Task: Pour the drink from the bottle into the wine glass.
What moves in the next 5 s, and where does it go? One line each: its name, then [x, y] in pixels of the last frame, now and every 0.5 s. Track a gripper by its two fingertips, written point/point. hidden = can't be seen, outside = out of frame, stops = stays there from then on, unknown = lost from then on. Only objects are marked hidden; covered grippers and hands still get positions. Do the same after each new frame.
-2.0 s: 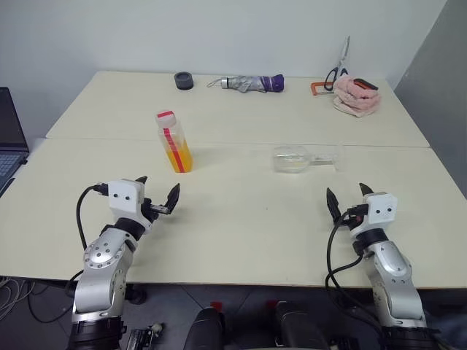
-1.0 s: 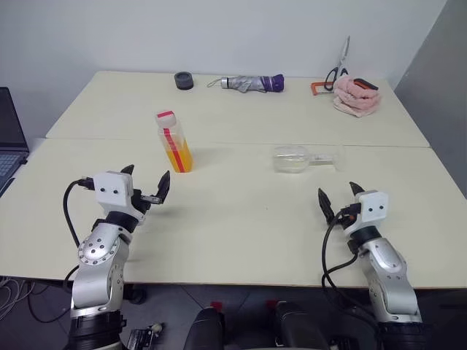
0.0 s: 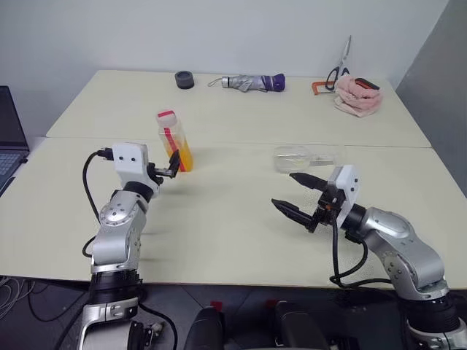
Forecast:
clear bottle of orange drink: [175, 144] [175, 144] [175, 144] [175, 144] [175, 144] [178, 143] [179, 143] [199, 149] [231, 162] [264, 175] [283, 183]
white bottle cap with red stripe: [166, 118] [166, 118] [166, 118] [166, 118] [166, 118] [170, 117] [171, 117] [196, 122] [231, 137] [266, 151] [286, 160]
left gripper: [143, 147]/[178, 149] [153, 141]/[187, 143] [161, 132]/[195, 134] [161, 125]/[194, 127] [162, 122]/[193, 124] [167, 123]/[188, 124] [167, 123]/[187, 124] [189, 128]/[212, 132] [229, 140]/[244, 152] [269, 151]/[277, 173] [293, 158]/[296, 185]
right gripper: [271, 199]/[289, 174] [269, 198]/[285, 170] [267, 197]/[282, 169] [267, 197]/[282, 169] [266, 198]/[282, 171] [267, 198]/[282, 171] [267, 196]/[282, 168] [269, 189]/[287, 160] [266, 181]/[286, 154] [263, 174]/[286, 148] [261, 165]/[283, 142]

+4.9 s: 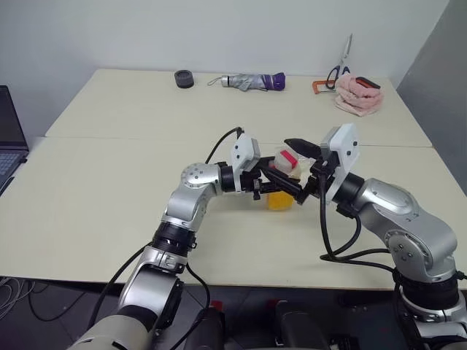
clear bottle of orange drink: [283, 183] [282, 182] [281, 190] [279, 185] [278, 183] [278, 183] [276, 185] stops
white bottle cap with red stripe: [286, 160] [285, 158] [284, 167] [281, 163] [280, 160] [280, 160] [278, 163] [273, 160] stops
left gripper: [293, 158]/[296, 185] [292, 159]/[295, 184] [293, 166]/[296, 192] [290, 161]/[293, 187] [289, 160]/[293, 184] [289, 159]/[292, 184] [288, 162]/[291, 188] [284, 159]/[287, 185] [284, 159]/[287, 185] [285, 160]/[287, 185] [284, 163]/[286, 188]
right gripper: [260, 166]/[284, 141] [266, 160]/[280, 145] [267, 176]/[271, 155] [270, 174]/[285, 142] [257, 161]/[285, 138] [264, 160]/[280, 145] [269, 177]/[280, 151] [270, 184]/[283, 152] [263, 169]/[281, 146] [258, 156]/[274, 144] [259, 162]/[273, 148]

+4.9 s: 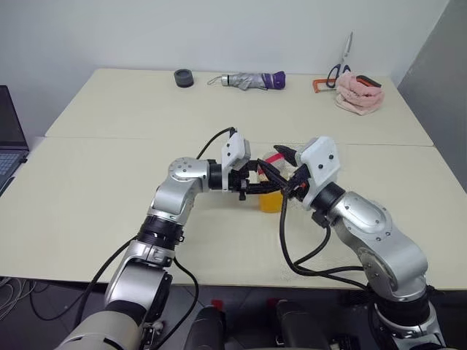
clear bottle of orange drink: [272, 184] [272, 192] [262, 183] [266, 183] stops
left gripper: [284, 161]/[287, 187] [285, 171]/[285, 195] [274, 160]/[276, 185] [277, 160]/[279, 185] stops
right gripper: [258, 159]/[274, 146] [265, 175]/[269, 155] [271, 176]/[287, 141] [256, 162]/[282, 131] [257, 165]/[281, 134] [261, 166]/[285, 136] [265, 168]/[289, 138] [274, 164]/[299, 135] [274, 167]/[298, 139] [270, 172]/[293, 142] [265, 176]/[288, 144]

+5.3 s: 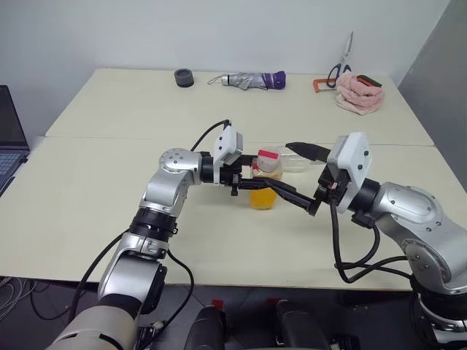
white bottle cap with red stripe: [269, 158] [269, 158] [269, 158] [269, 158] [269, 158] [269, 158] [269, 158] [270, 157] [269, 157] [273, 158] [302, 170]
right gripper: [263, 179]/[285, 145] [257, 176]/[279, 143] [258, 167]/[281, 136] [261, 166]/[284, 136] [264, 166]/[288, 138] [268, 169]/[291, 140] [265, 171]/[287, 142] [257, 166]/[278, 138] [253, 166]/[271, 140] [259, 161]/[271, 145] [289, 172]/[303, 159]

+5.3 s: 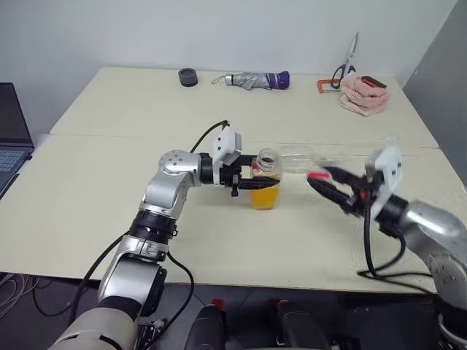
clear bottle of orange drink: [266, 179] [260, 177] [216, 158] [177, 146] [170, 144] [166, 141] [166, 142] stops
white bottle cap with red stripe: [319, 178] [350, 212] [360, 220] hidden hidden hidden hidden hidden [358, 219] stops
left gripper: [277, 157]/[280, 182] [269, 154]/[274, 177] [214, 136]/[229, 152] [167, 126]/[188, 134] [159, 125]/[180, 131] [148, 124]/[180, 132] [148, 136]/[179, 143] [147, 156]/[177, 165] [194, 164]/[217, 182] [220, 179]/[232, 207] [223, 184]/[233, 214]
right gripper: [306, 179]/[323, 167] [334, 217]/[356, 205] [294, 208]/[314, 185] [244, 192]/[260, 162] [228, 190]/[244, 160] [219, 184]/[236, 155] [225, 190]/[242, 160] [245, 196]/[264, 168] [312, 189]/[331, 161] [314, 176]/[324, 147] [318, 160]/[322, 147]

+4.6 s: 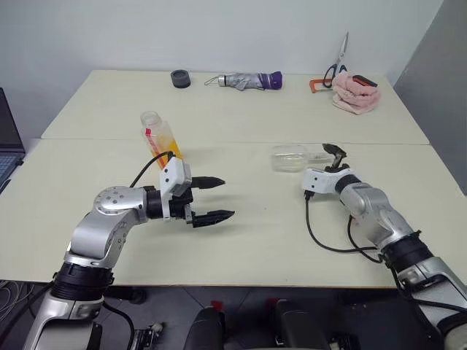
clear bottle of orange drink: [162, 143] [160, 143] [151, 144] [162, 143] [160, 144] [160, 144] [160, 144] [165, 142] stops
clear wine glass: [305, 159] [301, 155] [282, 139] [250, 144] [251, 149] [252, 149] [253, 149] stops
left gripper: [225, 182]/[235, 212] [220, 183]/[231, 212] [206, 176]/[220, 203] [191, 166]/[209, 189] [189, 150]/[209, 176] [187, 142]/[209, 169] [186, 134]/[208, 164] [175, 161]/[198, 183] [143, 163]/[171, 175] [138, 152]/[168, 162] [144, 139]/[175, 149]
right gripper: [314, 173]/[323, 144] [314, 159]/[318, 147] [293, 152]/[296, 144] [246, 163]/[253, 160] [245, 168]/[252, 165] [241, 174]/[255, 165] [239, 180]/[259, 165] [269, 195]/[287, 179] [262, 215]/[278, 188] [260, 215]/[277, 185] [260, 213]/[277, 183]

